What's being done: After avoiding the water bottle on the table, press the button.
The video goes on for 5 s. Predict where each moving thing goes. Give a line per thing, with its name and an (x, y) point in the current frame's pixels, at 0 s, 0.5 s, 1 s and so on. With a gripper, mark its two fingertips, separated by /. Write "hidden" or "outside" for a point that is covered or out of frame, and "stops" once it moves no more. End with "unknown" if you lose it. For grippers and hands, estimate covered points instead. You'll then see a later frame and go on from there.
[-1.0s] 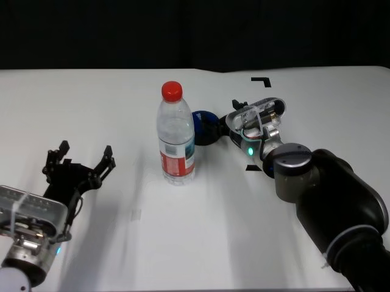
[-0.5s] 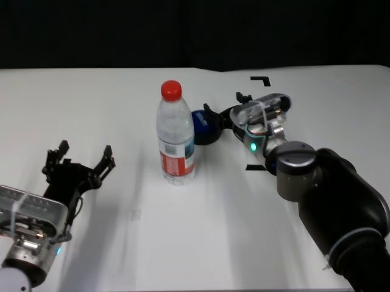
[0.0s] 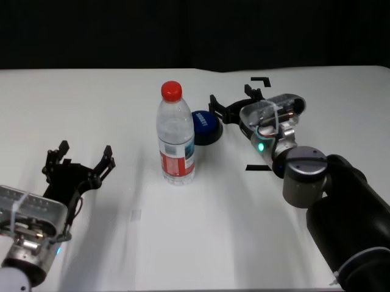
robot's right gripper: (213, 92)/(246, 83) (221, 96)/(256, 87) (228, 104)/(264, 95) (232, 109)/(268, 100) (235, 112)/(272, 104) (238, 120)/(276, 112) (242, 128)/(280, 120) (241, 137)/(279, 128) (234, 142)/(271, 132) (226, 145)/(263, 133) (224, 149)/(261, 136)

